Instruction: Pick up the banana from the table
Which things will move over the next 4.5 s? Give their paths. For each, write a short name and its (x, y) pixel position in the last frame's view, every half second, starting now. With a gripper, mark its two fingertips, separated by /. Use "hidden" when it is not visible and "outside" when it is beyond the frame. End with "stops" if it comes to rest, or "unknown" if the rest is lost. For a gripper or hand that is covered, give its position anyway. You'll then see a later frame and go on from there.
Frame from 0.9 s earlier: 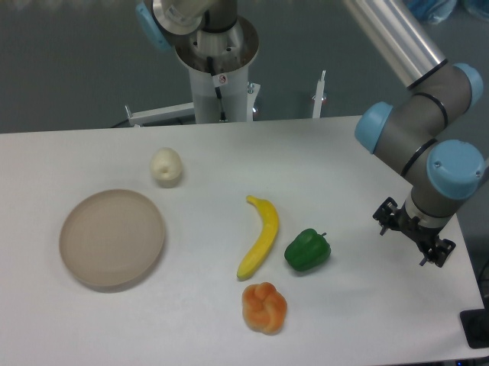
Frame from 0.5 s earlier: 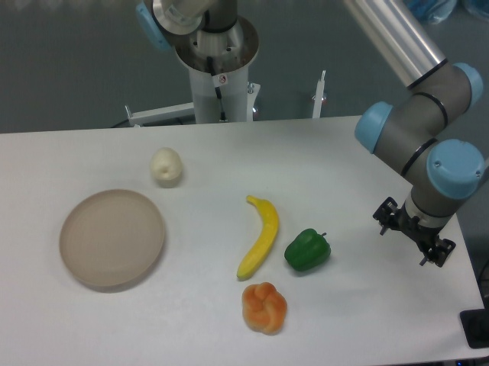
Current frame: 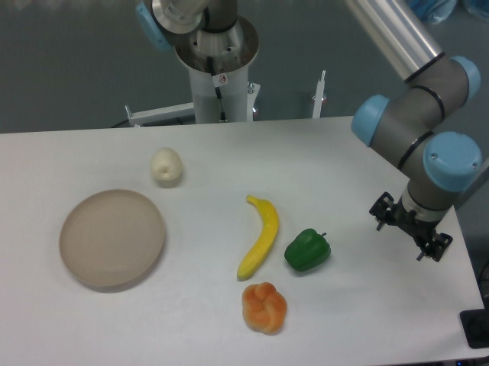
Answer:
yellow banana: (262, 236) (262, 236) (262, 236) (262, 236) (262, 236) (262, 236) (264, 233) (283, 227) (318, 226) (333, 230)
gripper: (420, 257)/(383, 230) (380, 255)/(343, 229) (315, 272)/(278, 248) (292, 270)/(257, 249) (279, 262)/(246, 241) (268, 259)/(248, 246) (264, 254)/(256, 250) (288, 244)/(280, 240) (323, 246)/(314, 242) (341, 252)/(335, 249)

